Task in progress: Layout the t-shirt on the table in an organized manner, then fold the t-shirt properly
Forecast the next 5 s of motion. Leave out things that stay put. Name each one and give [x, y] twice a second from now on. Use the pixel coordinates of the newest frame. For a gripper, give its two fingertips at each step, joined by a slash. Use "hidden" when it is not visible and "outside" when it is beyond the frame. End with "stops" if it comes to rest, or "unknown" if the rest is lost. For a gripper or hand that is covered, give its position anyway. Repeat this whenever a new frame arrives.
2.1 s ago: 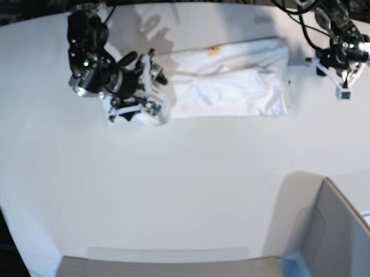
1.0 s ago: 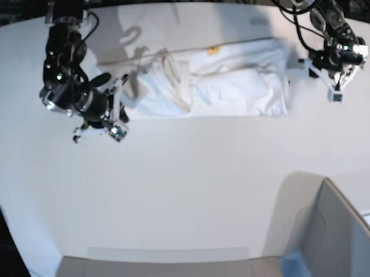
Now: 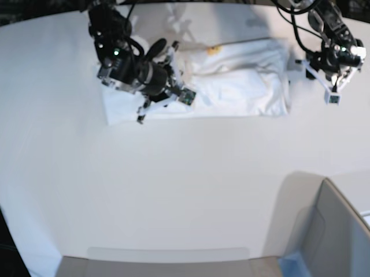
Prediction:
white t-shirt: [198, 82] [198, 82] [198, 82] [198, 84] [197, 92] [209, 101] [223, 111] [232, 112] [238, 113] [230, 114] [225, 113]
robot's left gripper: [323, 75]/[308, 72] [305, 89]/[288, 85] [295, 93]/[276, 87] [288, 73]/[270, 71] [278, 82]/[265, 81] [270, 95]/[268, 94] [307, 112]/[305, 112] [322, 125]/[320, 125] [302, 125]/[300, 124] [261, 128]/[259, 127] [251, 129]/[249, 128]
robot's right gripper: [178, 93]/[177, 96] [117, 93]/[107, 102] [121, 87]/[110, 97] [121, 87]/[110, 97] [121, 87]/[110, 97] [122, 91]/[111, 101] [143, 111]/[131, 120] [131, 107]/[119, 115] [130, 104]/[118, 110] [137, 103]/[125, 110] [141, 104]/[129, 111]

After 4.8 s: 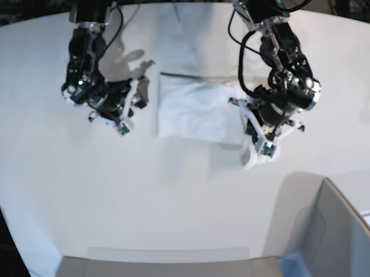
white t-shirt: [224, 114] [226, 113] [226, 113] [226, 113] [227, 113] [227, 113] [228, 113] [234, 114] [247, 117] [256, 120] [253, 122]
robot's left gripper: [250, 130]/[247, 129] [264, 126]/[262, 125] [268, 129]/[255, 122] [251, 126]/[238, 117] [264, 128]/[250, 122] [264, 125]/[249, 122] [259, 118]/[245, 117] [272, 120]/[258, 121] [288, 123]/[274, 123] [300, 123]/[290, 121] [301, 125]/[298, 125]

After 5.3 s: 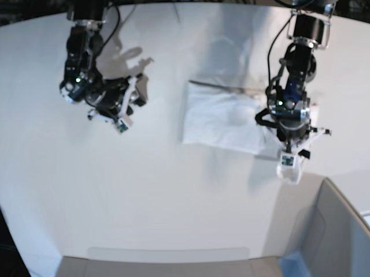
white t-shirt: [251, 123] [249, 123] [247, 122] [257, 124] [261, 124] [261, 124] [261, 125] [272, 132] stops
robot's left gripper: [290, 138]/[287, 138] [285, 146]/[282, 145] [282, 136]/[279, 135] [301, 139]/[291, 135] [335, 145]/[324, 142] [330, 145]/[319, 136] [308, 135]/[298, 126] [325, 141]/[314, 135] [339, 146]/[327, 140] [332, 152]/[320, 145] [360, 164]/[342, 161]
robot's right gripper: [139, 102]/[127, 109] [139, 102]/[127, 109] [139, 102]/[127, 109] [136, 101]/[125, 108] [127, 101]/[115, 108] [160, 113]/[148, 124] [198, 112]/[189, 122] [185, 99]/[176, 109] [229, 111]/[222, 126] [227, 98]/[219, 108] [216, 93]/[208, 104]

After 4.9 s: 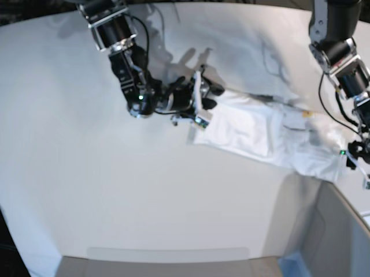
white t-shirt: [272, 132] [271, 132] [269, 133] [269, 133] [286, 126] [303, 124] [305, 125] [297, 127] [290, 128] [285, 130] [274, 126]
robot's left gripper: [359, 167]/[341, 164] [347, 159]/[330, 154] [336, 152]/[319, 150] [326, 144]/[324, 143] [344, 138]/[343, 138] [355, 141]/[354, 140] [354, 137]/[352, 136] [323, 151]/[322, 149] [299, 142]/[298, 140] [287, 154]/[286, 152] [274, 133]/[273, 131]
robot's right gripper: [217, 94]/[209, 105] [216, 93]/[208, 104] [216, 92]/[208, 103] [214, 92]/[206, 104] [213, 92]/[205, 104] [214, 92]/[206, 103] [214, 91]/[206, 103] [213, 90]/[205, 102] [201, 97]/[192, 107] stops

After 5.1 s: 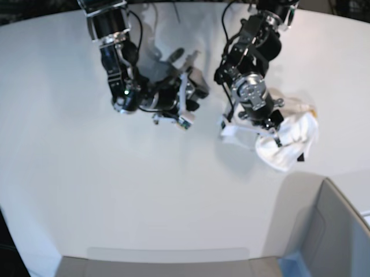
white t-shirt: [272, 126] [263, 124] [254, 123] [248, 121] [247, 119] stops
robot's left gripper: [274, 130]/[273, 128] [253, 111]/[252, 109] [257, 135]/[256, 133] [233, 122]/[232, 120] [224, 109]/[221, 102] [223, 112]/[220, 103] [224, 119]/[218, 104] [217, 123]/[210, 107] [253, 162]/[242, 148] [276, 133]/[274, 129] [245, 130]/[245, 128]
robot's right gripper: [202, 97]/[193, 107] [202, 97]/[193, 107] [202, 97]/[193, 107] [206, 96]/[197, 106] [207, 97]/[198, 106] [189, 102]/[179, 109] [171, 110]/[161, 116] [169, 110]/[159, 117] stops

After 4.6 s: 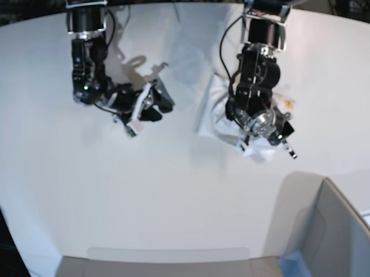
robot's left gripper: [281, 131]/[280, 129] [237, 120]/[237, 118] [292, 150]/[291, 148] [283, 131]/[277, 122] [296, 138]/[291, 128] [308, 132]/[296, 128] [314, 119]/[302, 117] [279, 125]/[267, 120] [277, 118]/[266, 113] [258, 120]/[248, 113] [264, 121]/[253, 113]

